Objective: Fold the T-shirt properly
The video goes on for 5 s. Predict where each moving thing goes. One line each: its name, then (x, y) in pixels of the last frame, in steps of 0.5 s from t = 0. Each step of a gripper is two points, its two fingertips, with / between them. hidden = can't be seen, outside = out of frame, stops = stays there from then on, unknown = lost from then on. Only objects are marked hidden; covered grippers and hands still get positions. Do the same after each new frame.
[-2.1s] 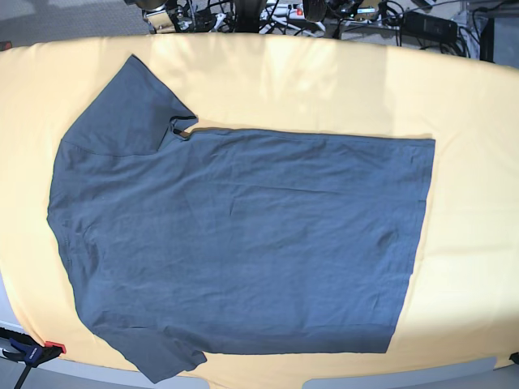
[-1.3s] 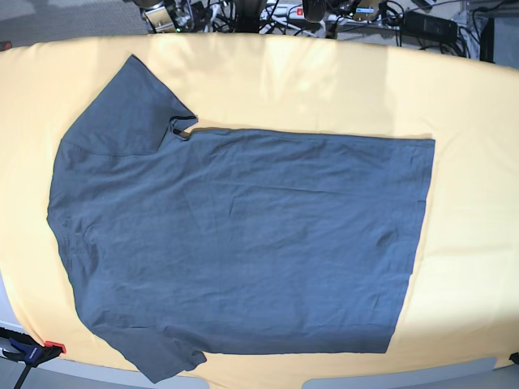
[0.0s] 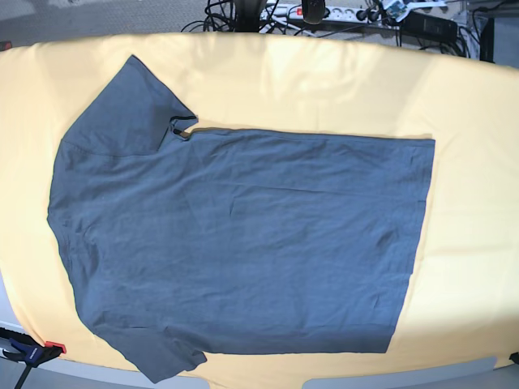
robot's left gripper: outside (420, 10)/(420, 10) (429, 75)/(429, 74) (436, 129)/(436, 128) (420, 162)/(412, 134) (418, 178)/(415, 163) (417, 170)/(416, 168) (416, 170)/(415, 168) (415, 167)/(414, 165) (420, 144)/(419, 142) (419, 122)/(419, 120)
robot's right gripper: outside (68, 19)/(67, 19) (81, 79)/(79, 79) (122, 91)/(121, 92) (132, 97)/(131, 98) (134, 87)/(128, 92) (141, 55)/(121, 74) (135, 77)/(115, 94) (118, 97)/(117, 98) (95, 40)/(94, 41) (102, 36)/(85, 52)

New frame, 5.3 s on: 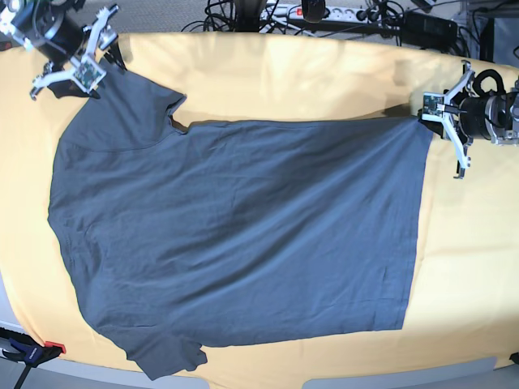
blue T-shirt: (228, 220) (229, 221) (229, 221) (222, 199) (217, 177) (219, 182) (224, 204) (225, 215) stops
robot's left gripper: (419, 122)/(419, 120) (419, 122)/(419, 120) (419, 122)/(419, 120) (413, 117)/(413, 115) (425, 90)/(426, 87) (407, 115)/(407, 113) (395, 161)/(394, 159) (403, 178)/(402, 175) (400, 195)/(399, 193) (415, 218)/(404, 189) (414, 156)/(413, 123)
robot's right gripper: (126, 70)/(102, 92) (125, 85)/(103, 104) (109, 96)/(106, 98) (78, 63)/(75, 66) (68, 35)/(66, 38) (93, 118)/(90, 121) (102, 164)/(99, 166) (90, 191)/(87, 193) (90, 197)/(87, 199) (97, 203)/(69, 221) (115, 143)/(93, 166)

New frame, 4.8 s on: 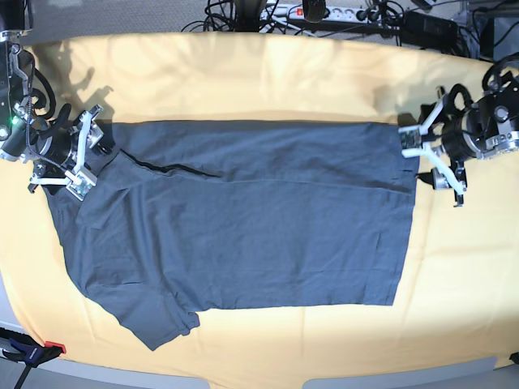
blue T-shirt: (224, 218) (224, 218) (224, 218) (224, 218) (224, 218) (224, 218) (224, 218) (224, 218) (224, 216) (226, 207) (226, 192)
robot's left gripper: (416, 184)/(410, 152) (423, 164)/(421, 134) (412, 156)/(412, 126) (414, 162)/(413, 133) (403, 151)/(403, 148) (405, 157)/(404, 154) (404, 157)/(404, 154) (404, 157)/(404, 154) (408, 159)/(408, 156) (422, 141)/(422, 138) (428, 126)/(428, 124)
robot's right gripper: (113, 156)/(91, 180) (120, 118)/(99, 141) (116, 116)/(94, 140) (113, 121)/(90, 143) (98, 123)/(75, 147) (80, 125)/(60, 149) (41, 127)/(19, 149) (51, 132)/(35, 149) (43, 138)/(41, 140) (43, 128)/(41, 130) (43, 99)/(42, 102)

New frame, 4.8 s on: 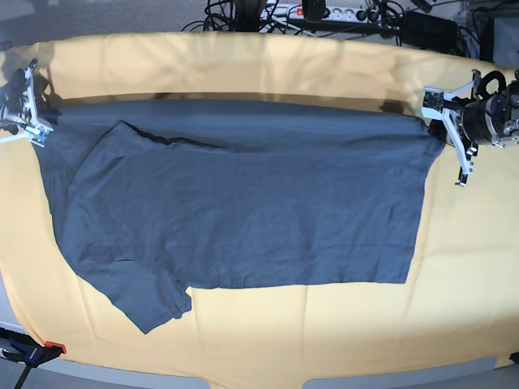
blue T-shirt: (226, 197) (226, 186) (225, 177) stops
robot's left gripper: (429, 138)/(430, 136) (436, 126)/(436, 124) (427, 113)/(428, 110) (433, 113)/(434, 111) (444, 130)/(448, 108) (500, 272)/(484, 262) (444, 255)/(433, 258) (391, 262)/(379, 264) (400, 260)/(399, 260) stops
robot's right gripper: (33, 107)/(32, 109) (38, 82)/(36, 85) (36, 76)/(35, 79) (36, 75)/(34, 79) (37, 90)/(25, 116) (43, 140)/(28, 164) (48, 151)/(30, 173) (47, 152)/(29, 173) (67, 165)/(47, 184) (75, 254)/(47, 257) (78, 255)/(56, 246)

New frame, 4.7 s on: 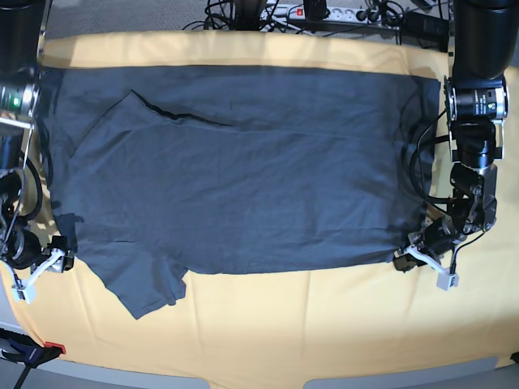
blue T-shirt: (228, 173) (228, 173) (228, 173) (228, 173) (231, 183) (235, 195) (238, 207) (237, 206) (237, 204) (232, 192) (226, 188)
robot's left gripper: (404, 259)/(403, 260) (403, 259)/(402, 260) (402, 260)/(401, 260) (403, 264)/(402, 264) (411, 305)/(410, 305) (398, 309)/(397, 309) (440, 311)/(439, 311) (429, 313)/(428, 313) (411, 316)/(410, 316) (406, 291)/(406, 291) (403, 290)/(402, 290)
robot's right gripper: (74, 270)/(51, 266) (87, 247)/(65, 238) (102, 255)/(82, 250) (89, 266)/(87, 266) (80, 293)/(78, 293) (70, 286)/(68, 286) (69, 274)/(67, 274) (60, 291)/(58, 292) (58, 294)/(56, 294) (61, 270)/(59, 270) (60, 264)/(58, 264)

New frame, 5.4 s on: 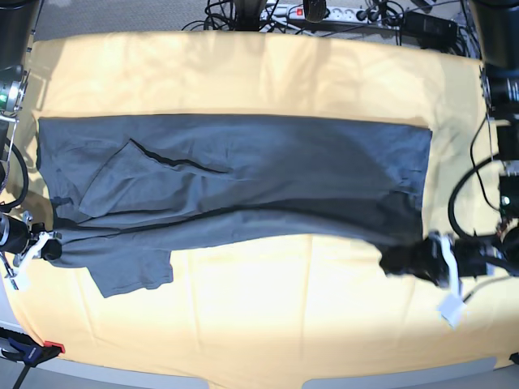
blue T-shirt: (222, 186) (225, 185) (217, 176) (217, 175) (217, 175) (217, 174) (217, 174) (217, 174) (218, 174) (222, 173) (227, 171)
robot's left gripper: (385, 267)/(384, 267) (440, 254)/(439, 254) (418, 214)/(418, 213) (416, 206)/(416, 205) (419, 190)/(406, 181) stops
robot's right gripper: (62, 261)/(60, 261) (63, 263)/(61, 263) (65, 247)/(63, 247) (65, 238)/(63, 238) (72, 285)/(48, 284) (100, 273)/(69, 267) (108, 261)/(84, 253) (136, 259)/(121, 257) (130, 265)/(129, 265) (141, 209)/(140, 210) (114, 170)/(113, 171)

